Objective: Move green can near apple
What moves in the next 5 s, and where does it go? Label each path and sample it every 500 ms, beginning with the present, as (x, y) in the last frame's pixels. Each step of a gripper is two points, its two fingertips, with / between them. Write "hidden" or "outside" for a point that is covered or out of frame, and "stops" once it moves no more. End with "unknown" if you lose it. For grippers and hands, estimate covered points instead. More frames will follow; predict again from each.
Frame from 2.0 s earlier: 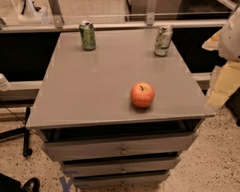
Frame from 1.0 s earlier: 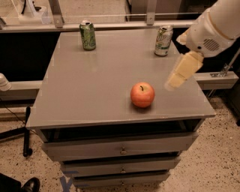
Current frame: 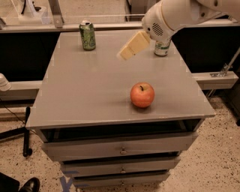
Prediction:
green soda can: (88, 36) (88, 36) (88, 36) (88, 36) (88, 36) (88, 36) (88, 36) (88, 36) (88, 36) (88, 36) (94, 36)
robot gripper: (119, 57)/(143, 23) (116, 55)/(141, 22) (109, 51)/(134, 21) (102, 47)/(125, 21) (95, 44)/(117, 21) (88, 42)/(108, 21) (79, 43)/(99, 22) (74, 42)/(92, 22) (74, 40)/(88, 24) (79, 37)/(86, 28) (87, 36)/(93, 28)

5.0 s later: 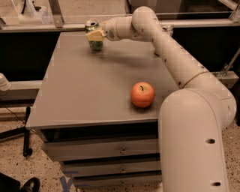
green soda can: (94, 36) (99, 35) (110, 42) (124, 51) (138, 61) (152, 69) (164, 76) (169, 79) stops
robot gripper: (87, 36)/(93, 28) (92, 36)/(99, 27) (103, 42)/(109, 33) (116, 51)/(122, 42) (129, 61)/(135, 52) (143, 68)/(148, 59) (155, 74)/(159, 65) (159, 77)/(163, 68) (159, 82)/(165, 70) (158, 87)/(168, 71) (160, 93)/(174, 71)

